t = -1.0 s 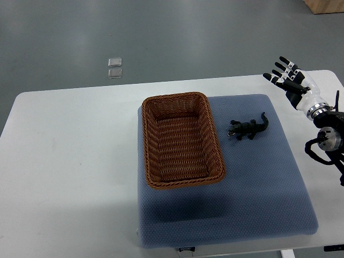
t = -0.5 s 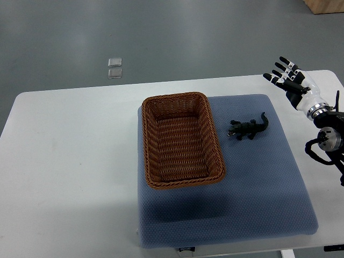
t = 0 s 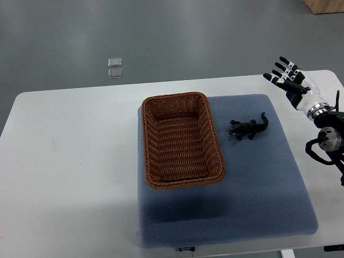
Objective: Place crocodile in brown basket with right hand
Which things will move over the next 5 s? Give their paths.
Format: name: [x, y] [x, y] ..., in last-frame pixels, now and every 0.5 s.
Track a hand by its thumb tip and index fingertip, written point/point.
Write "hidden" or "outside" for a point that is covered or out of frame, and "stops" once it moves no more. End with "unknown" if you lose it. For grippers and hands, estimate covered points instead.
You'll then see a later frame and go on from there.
toy crocodile: [249, 127] [249, 127] [249, 127] [249, 127] [249, 127] [249, 127] [249, 127] [249, 127] [248, 127] [248, 126] [243, 115]
five-fingered robot hand: [264, 75]/[280, 58] [266, 75]/[282, 57] [262, 77]/[278, 59] [251, 100]/[254, 71] [248, 125]/[231, 88] [255, 137]/[231, 107] [258, 138]/[234, 112] [256, 134]/[235, 115] [257, 133]/[237, 118] [259, 132]/[240, 119] [255, 122]/[238, 108]

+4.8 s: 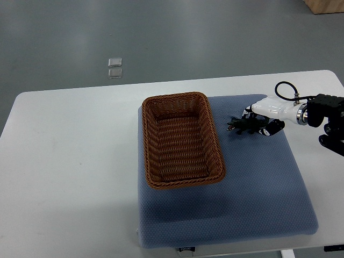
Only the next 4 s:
toy crocodile: [248, 124] [236, 101] [198, 101] [180, 116] [181, 127] [177, 131] stops
five-fingered robot hand: [260, 131]/[243, 117] [247, 109]/[231, 95] [212, 106]/[192, 93] [194, 119]/[171, 107] [198, 123]/[172, 104] [202, 106]/[185, 75] [218, 75]/[225, 40] [244, 65]/[259, 41] [255, 68]/[269, 50]

